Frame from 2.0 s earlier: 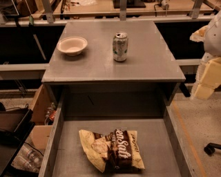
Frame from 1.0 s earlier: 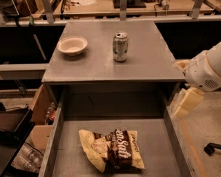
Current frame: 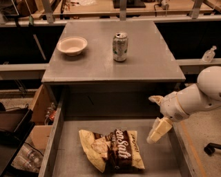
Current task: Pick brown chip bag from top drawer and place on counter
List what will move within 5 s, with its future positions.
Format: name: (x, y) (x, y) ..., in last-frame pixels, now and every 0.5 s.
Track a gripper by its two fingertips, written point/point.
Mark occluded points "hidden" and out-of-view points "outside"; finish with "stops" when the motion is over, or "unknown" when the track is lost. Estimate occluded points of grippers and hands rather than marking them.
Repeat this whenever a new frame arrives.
brown chip bag: (112, 149) (112, 149) (112, 149) (111, 151) (109, 155) (108, 156) stops
robot gripper: (149, 99)/(149, 142) (136, 109)/(137, 155) (123, 120)/(125, 168) (114, 129)/(117, 173) (109, 138)/(109, 170) (106, 144)/(108, 168) stops

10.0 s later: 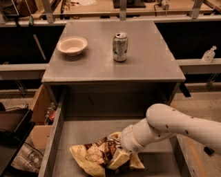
brown chip bag: (107, 156) (103, 145) (99, 125) (99, 120) (102, 101) (114, 67) (127, 27) (139, 17) (151, 7) (162, 0) (170, 0)
robot gripper: (106, 145)/(107, 167) (103, 133)/(104, 152) (100, 114)/(100, 132) (101, 109)/(100, 127) (105, 90)/(103, 109) (118, 53)/(115, 73) (129, 10)/(127, 34) (140, 6)/(137, 21) (151, 3)/(148, 8) (161, 0)/(158, 0) (169, 0)/(166, 0)

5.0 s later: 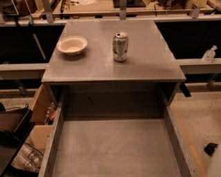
brown chip bag: (170, 0) (177, 0) (179, 0) (176, 0) (172, 0) (169, 0) (167, 0) (159, 6) (151, 12) (144, 16) (142, 19)
robot gripper: (169, 0)/(166, 0) (175, 0)/(172, 0) (176, 0)/(173, 0) (174, 0)/(170, 0) (170, 0)/(167, 0) (167, 0)/(164, 1) (165, 0)/(162, 2) (157, 1)/(155, 10) (148, 4)/(146, 16) (142, 9)/(140, 20) (139, 10)/(138, 22)

